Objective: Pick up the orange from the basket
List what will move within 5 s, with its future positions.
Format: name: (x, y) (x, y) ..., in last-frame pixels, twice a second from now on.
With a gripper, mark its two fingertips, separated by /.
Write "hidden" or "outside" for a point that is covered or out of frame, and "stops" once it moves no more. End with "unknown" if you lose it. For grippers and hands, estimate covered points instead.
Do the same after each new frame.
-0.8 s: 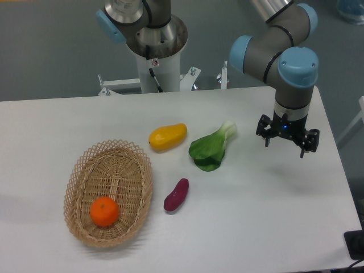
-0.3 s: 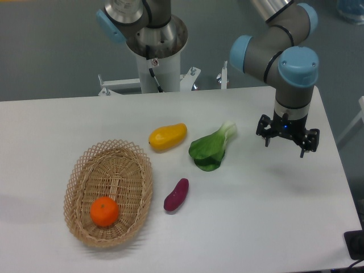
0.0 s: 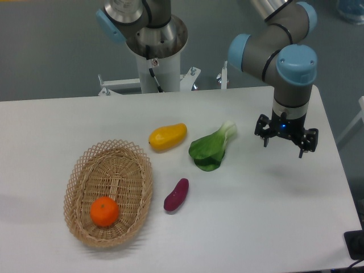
orange: (105, 212) (105, 212) (105, 212) (105, 212) (105, 212) (105, 212) (105, 212) (111, 214) (117, 217) (142, 212) (186, 200)
gripper: (301, 154)/(268, 144) (277, 165)/(246, 154) (245, 179)/(212, 172) (202, 197)/(170, 186) (157, 205)/(126, 192) (123, 211)/(95, 196) (120, 216)/(91, 202) (117, 221)/(91, 209) (107, 224)/(100, 221) (144, 216)/(136, 213) (196, 201)/(188, 200)

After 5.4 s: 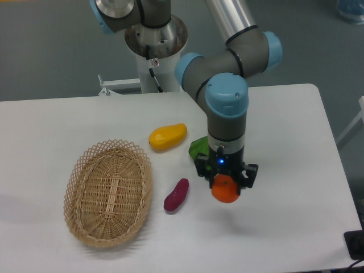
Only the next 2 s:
orange: (225, 189) (249, 181) (264, 174) (271, 165) (272, 163)
gripper: (232, 191)/(221, 189) (255, 183)/(245, 180) (268, 179)/(258, 175) (278, 166)/(268, 162) (278, 166)/(268, 162)

